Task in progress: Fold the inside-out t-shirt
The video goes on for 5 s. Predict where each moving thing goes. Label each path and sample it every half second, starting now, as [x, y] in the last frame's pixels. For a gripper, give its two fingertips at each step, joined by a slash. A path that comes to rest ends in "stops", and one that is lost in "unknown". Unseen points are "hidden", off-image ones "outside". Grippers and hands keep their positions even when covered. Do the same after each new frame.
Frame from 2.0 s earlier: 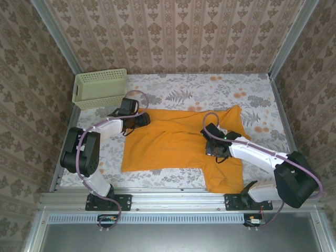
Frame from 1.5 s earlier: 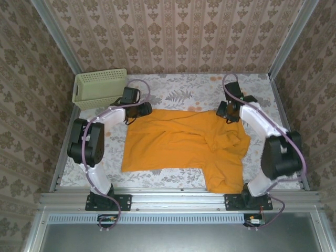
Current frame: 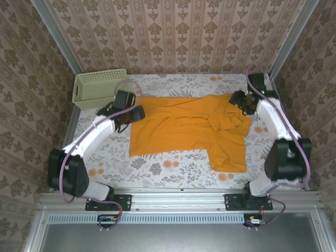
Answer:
orange t-shirt: [194, 128] [195, 128] [195, 128] [194, 128] [194, 128] [194, 128] [194, 128] [193, 121] stops
robot's left gripper: [128, 117]/[141, 113] [126, 155]/[137, 152] [129, 154]/[135, 153] [134, 149]/[134, 149] [134, 145]/[135, 145] [133, 144]/[133, 143] [132, 154]/[133, 153] [131, 126]/[132, 126] [133, 115]/[134, 115] [128, 115]/[138, 111] [142, 121]/[152, 119]
robot's right gripper: [234, 101]/[244, 108] [232, 138]/[245, 146] [234, 149]/[247, 157] [230, 163]/[242, 169] [234, 163]/[237, 164] [243, 154]/[243, 154] [252, 146]/[252, 146] [243, 111]/[243, 111] [236, 96]/[236, 97] [232, 94]/[242, 97] [217, 114]/[226, 116]

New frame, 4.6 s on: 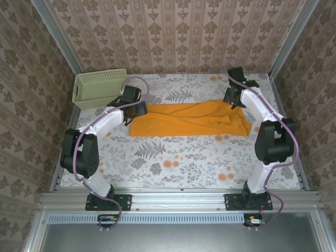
orange t-shirt: [192, 119] [192, 119] [192, 119] [192, 120] [191, 120] [191, 120] [192, 121] [192, 122] [193, 122] [192, 122] [198, 125]
robot's left gripper: [131, 112]/[142, 109] [139, 124]/[149, 122] [139, 125]/[149, 122] [139, 126]/[149, 123] [139, 127]/[149, 124] [138, 130]/[148, 127] [137, 125]/[148, 122] [135, 127]/[146, 123] [133, 127]/[146, 124] [133, 130]/[145, 126] [134, 132]/[146, 128]
robot's right gripper: [229, 99]/[240, 102] [217, 115]/[227, 117] [224, 113]/[227, 113] [223, 116]/[231, 117] [225, 100]/[225, 100] [220, 99]/[230, 99] [217, 112]/[227, 114] [231, 122]/[243, 127] [230, 110]/[247, 116] [229, 114]/[240, 118] [234, 119]/[235, 119]

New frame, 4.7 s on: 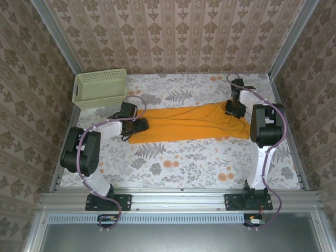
orange t-shirt: [192, 122] [203, 127] [208, 131] [198, 133] [187, 135] [184, 135] [183, 135] [182, 135] [182, 135] [175, 137] [173, 138]
robot's left gripper: [132, 130]/[145, 126] [139, 137]/[152, 134] [140, 138]/[154, 135] [147, 142]/[158, 140] [152, 143]/[160, 142] [154, 142]/[160, 141] [151, 145]/[160, 143] [159, 127]/[173, 128] [174, 124]/[183, 126] [154, 140]/[156, 140] [137, 145]/[151, 141]
robot's right gripper: [230, 115]/[235, 117] [241, 119]/[241, 119] [246, 102]/[246, 102] [207, 111]/[208, 111] [186, 121]/[186, 121] [176, 122]/[177, 122] [166, 123]/[175, 123] [203, 120]/[213, 122] [209, 129]/[219, 131] [208, 131]/[217, 134] [197, 127]/[206, 128]

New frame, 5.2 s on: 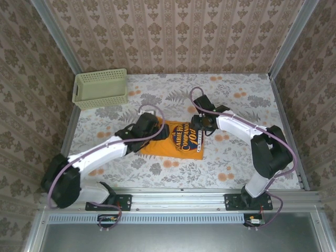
orange t-shirt: [173, 138] [173, 138] [173, 138] [173, 138] [173, 138] [172, 138] [172, 138] [175, 147] [176, 149] [179, 148] [185, 148]
robot's left gripper: [148, 130]/[165, 129] [156, 134]/[159, 134] [139, 144]/[146, 143] [152, 138]/[157, 138] [145, 145]/[145, 145] [132, 159]/[140, 157] [142, 143]/[146, 142] [151, 123]/[151, 123] [138, 140]/[150, 136] [149, 147]/[155, 144] [166, 128]/[166, 128]
robot's right gripper: [195, 125]/[204, 126] [195, 130]/[204, 130] [197, 131]/[205, 131] [197, 131]/[205, 131] [198, 131]/[206, 131] [198, 129]/[207, 130] [197, 131]/[206, 131] [202, 156]/[210, 157] [192, 128]/[203, 130] [177, 124]/[187, 124] [190, 131]/[191, 131]

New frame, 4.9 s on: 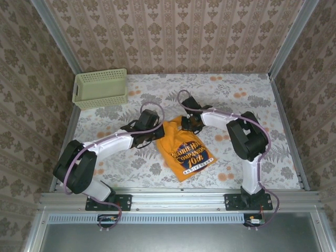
orange t-shirt: [185, 148] [184, 146] [184, 147] [183, 147] [183, 146] [183, 146] [183, 146] [185, 144] [187, 142] stops
robot's left gripper: [162, 132]/[162, 131] [166, 124]/[168, 124] [158, 129]/[168, 126] [165, 129]/[170, 128] [173, 124]/[173, 124] [157, 127]/[167, 126] [164, 130]/[164, 130] [172, 120]/[172, 120] [172, 118]/[172, 118] [167, 123]/[174, 120] [163, 126]/[173, 123]
robot's right gripper: [185, 128]/[187, 128] [195, 126]/[199, 126] [198, 128]/[207, 130] [198, 128]/[202, 129] [198, 128]/[200, 129] [197, 125]/[198, 126] [195, 125]/[196, 125] [197, 125]/[198, 125] [202, 120]/[202, 120] [204, 123]/[212, 126] [203, 126]/[211, 129]

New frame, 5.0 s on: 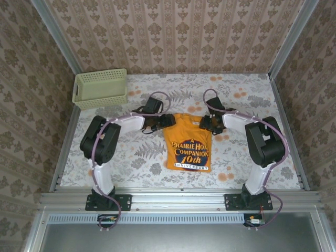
orange t-shirt: [188, 142] [189, 142] [184, 128] [185, 129] [185, 130] [183, 131] [182, 131] [181, 131] [181, 131] [190, 125] [213, 110]
robot's left gripper: [163, 126]/[173, 123] [178, 123]/[179, 123] [170, 107]/[171, 107] [164, 88]/[164, 88] [175, 137]/[175, 137] [163, 132]/[164, 132] [152, 134]/[158, 129] [158, 126]/[168, 123] [157, 132]/[164, 129] [140, 126]/[151, 121] [117, 129]/[133, 122]
robot's right gripper: [203, 126]/[212, 129] [203, 126]/[205, 126] [201, 109]/[202, 109] [201, 83]/[202, 84] [203, 124]/[204, 125] [196, 120]/[197, 120] [196, 116]/[204, 118] [192, 117]/[203, 117] [193, 127]/[202, 128] [181, 128]/[195, 126] [196, 119]/[210, 118]

